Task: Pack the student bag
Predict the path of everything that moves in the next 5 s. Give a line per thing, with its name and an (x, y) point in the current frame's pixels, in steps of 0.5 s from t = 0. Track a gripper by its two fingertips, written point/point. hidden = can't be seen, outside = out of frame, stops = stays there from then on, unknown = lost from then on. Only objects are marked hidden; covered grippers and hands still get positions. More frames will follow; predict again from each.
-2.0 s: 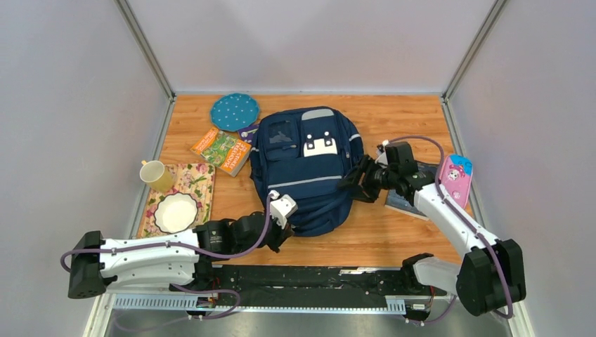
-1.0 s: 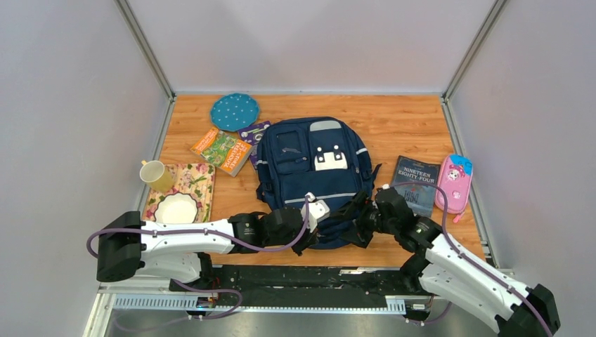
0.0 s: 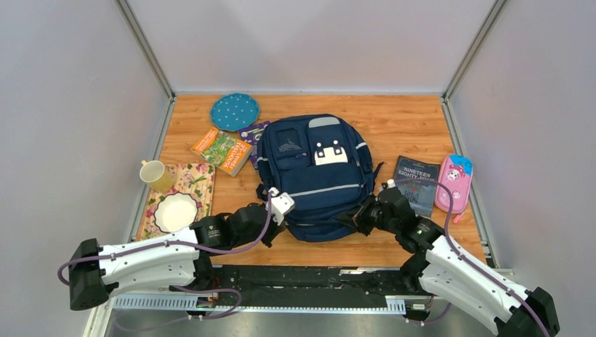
dark Nineteen Eighty-Four book: (413, 187) (413, 187) (413, 187) (413, 187) (413, 187) (413, 187) (412, 186) (412, 184) (412, 182) (411, 178) (408, 172)
robot's left gripper: (284, 227)/(284, 227) (266, 216)/(266, 216) (261, 207)/(262, 207) (253, 189)/(272, 197) (325, 160)/(340, 169) (373, 179)/(386, 188) (380, 186)/(393, 193) (385, 188)/(398, 193) (387, 186)/(394, 188) (387, 187)/(391, 188) (373, 180)/(387, 185)
robot's right gripper: (336, 216)/(336, 216) (338, 215)/(338, 215) (333, 214)/(334, 215) (353, 181)/(373, 193) (416, 171)/(434, 194) (423, 193)/(436, 217) (429, 198)/(445, 221) (417, 201)/(427, 216) (412, 199)/(416, 207) (410, 197)/(412, 199) (408, 185)/(409, 188)

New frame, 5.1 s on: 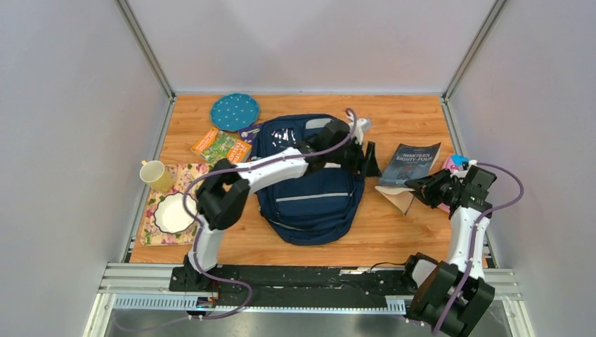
dark Nineteen Eighty-Four book: (408, 171) (381, 149) (362, 152) (349, 156) (331, 168) (316, 182) (309, 184) (304, 180) (295, 177) (297, 171) (300, 168)
robot's left gripper: (367, 169)/(381, 174) (336, 167)/(348, 171) (333, 159)/(340, 160) (336, 153)/(338, 154) (328, 155)/(328, 155) (311, 173)/(312, 173) (305, 174)/(306, 174) (299, 169)/(300, 169) (290, 168)/(291, 168) (293, 162)/(294, 161) (297, 161)/(297, 160)
robot's right gripper: (407, 182)/(408, 185) (386, 169)/(387, 171) (370, 173)/(370, 174) (359, 181)/(359, 181) (347, 190)/(348, 190) (355, 179)/(371, 188) (362, 189)/(380, 199) (357, 197)/(370, 210) (352, 191)/(362, 202) (327, 202)/(338, 211) (318, 182)/(326, 194)

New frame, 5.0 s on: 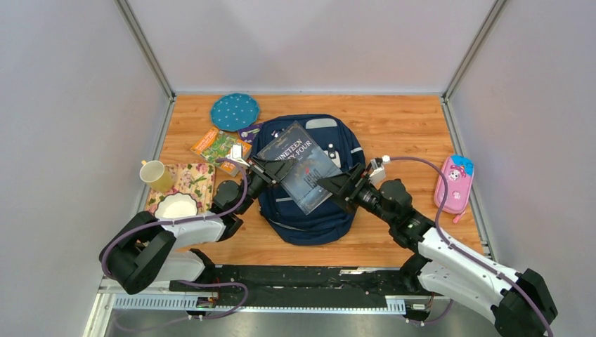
navy backpack: (308, 179) (308, 179) (308, 179) (308, 179) (308, 179) (308, 179) (309, 178) (309, 171) (310, 162) (315, 165) (316, 163)
dark Nineteen Eighty-Four book: (300, 168) (301, 167) (330, 171) (378, 185) (390, 192) (389, 193) (391, 199) (391, 206) (382, 204) (390, 197) (368, 201)
robot's left gripper: (296, 160)/(296, 159) (297, 159)/(297, 158) (302, 175)/(305, 171) (314, 213)/(323, 229) (317, 222)/(322, 234) (323, 228)/(323, 228) (324, 223)/(324, 223) (335, 179)/(335, 179) (333, 167)/(333, 167) (341, 171)/(341, 171) (344, 171)/(344, 171)
robot's right gripper: (318, 180)/(325, 193) (316, 177)/(319, 186) (343, 180)/(344, 182) (390, 196)/(393, 198) (393, 203)/(396, 205) (391, 203)/(394, 206) (392, 209)/(395, 211) (408, 221)/(410, 223) (380, 218)/(381, 221) (401, 212)/(402, 215) (373, 209)/(374, 211)

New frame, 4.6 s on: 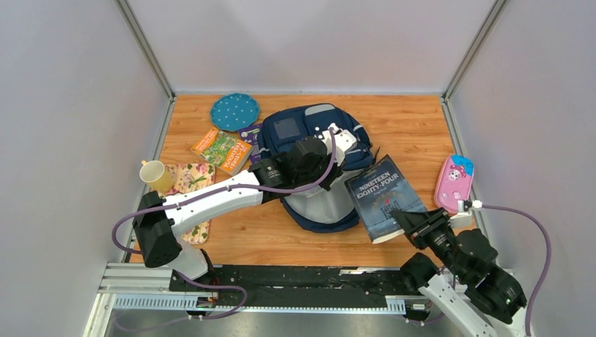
navy backpack: (316, 165) (316, 163) (321, 168) (326, 173) (330, 177) (332, 180) (330, 181) (329, 182) (329, 184) stops
dark Nineteen Eighty-Four book: (386, 198) (362, 202) (353, 195) (343, 184) (335, 174) (332, 171) (331, 171) (331, 171) (331, 171) hidden hidden
robot's left gripper: (342, 172)/(342, 172) (345, 170)/(345, 170) (349, 171)/(349, 171) (355, 175)/(355, 175) (365, 178)/(365, 178) (352, 171)/(352, 171) (348, 174)/(348, 174) (342, 170)/(342, 170) (335, 170)/(343, 180) (272, 160)/(289, 165) (234, 172)/(251, 167)
robot's right gripper: (393, 212)/(393, 215) (369, 211)/(369, 213) (351, 203)/(351, 205) (343, 185)/(343, 188) (333, 171)/(334, 173) (334, 169)/(343, 185) (341, 186)/(342, 187) (341, 182)/(351, 194) (389, 194)/(395, 206) (348, 150)/(366, 157) (285, 126)/(304, 127)

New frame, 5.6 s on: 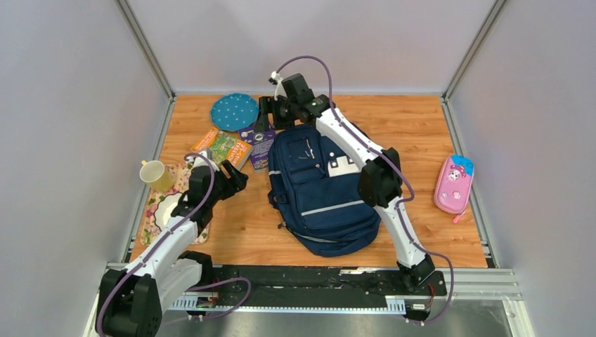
orange and green book: (222, 151) (222, 151) (222, 151) (222, 151) (222, 151) (221, 150) (221, 149) (234, 148) (263, 152) (291, 186) (303, 201)
robot's left gripper: (230, 184)/(245, 176) (223, 187)/(239, 178) (224, 187)/(239, 178) (227, 186)/(242, 177) (225, 183)/(238, 172) (233, 177)/(245, 167) (234, 173)/(247, 163) (223, 163)/(237, 154) (230, 171)/(242, 162) (263, 197)/(274, 192) (279, 208)/(290, 203)
robot's right gripper: (256, 130)/(273, 128) (249, 142)/(264, 140) (246, 144)/(261, 141) (243, 147)/(258, 144) (243, 146)/(256, 146) (245, 148)/(252, 148) (249, 149)/(250, 149) (257, 139)/(259, 140) (291, 147)/(294, 147) (336, 206)/(338, 207) (332, 209)/(334, 209)

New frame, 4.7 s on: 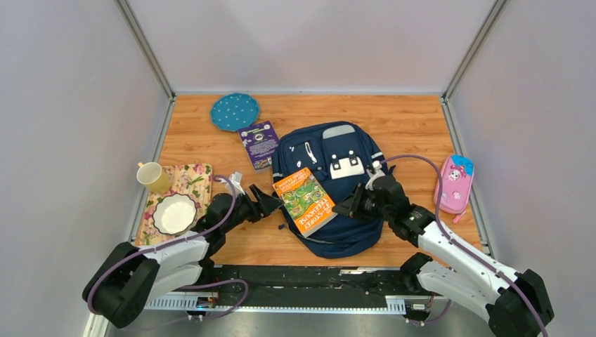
orange and green book: (304, 201) (302, 201) (303, 201) (302, 189) (301, 176) (310, 168) (337, 165) (397, 165) (417, 176) (417, 183) (416, 184)
robot's left gripper: (272, 206)/(283, 201) (285, 209)/(295, 203) (295, 203)/(295, 203) (288, 185)/(289, 184) (290, 179)/(291, 178) (292, 175)/(293, 174) (291, 177)/(299, 175) (304, 186)/(322, 197) (322, 193)/(334, 213) (339, 228)/(344, 247) (343, 239)/(347, 253)
robot's right gripper: (334, 208)/(336, 209) (330, 210)/(332, 211) (329, 215)/(331, 216) (339, 201)/(352, 208) (314, 197)/(327, 204) (309, 184)/(311, 185) (338, 185)/(341, 186) (393, 187)/(397, 189) (414, 199)/(418, 201) (415, 205)/(419, 207) (413, 205)/(417, 208)

